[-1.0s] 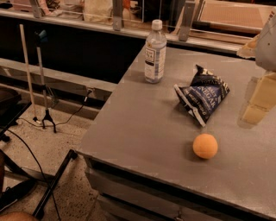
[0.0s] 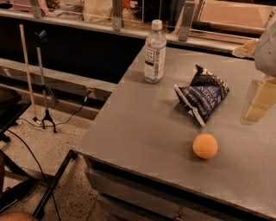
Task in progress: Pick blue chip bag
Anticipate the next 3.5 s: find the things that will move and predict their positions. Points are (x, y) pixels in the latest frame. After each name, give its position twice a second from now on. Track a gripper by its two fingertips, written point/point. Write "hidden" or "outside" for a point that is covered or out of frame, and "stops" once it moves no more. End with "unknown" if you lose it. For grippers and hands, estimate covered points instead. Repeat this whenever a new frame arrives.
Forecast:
blue chip bag: (203, 95) (203, 95) (203, 95) (203, 95) (203, 95) (199, 90) (197, 82) (198, 76)
robot gripper: (233, 53)/(245, 121) (226, 50)/(243, 118) (212, 52)/(236, 116) (200, 59)/(227, 116) (194, 69)/(214, 114) (192, 78)/(204, 107) (192, 74)/(199, 97) (193, 67)/(197, 90)

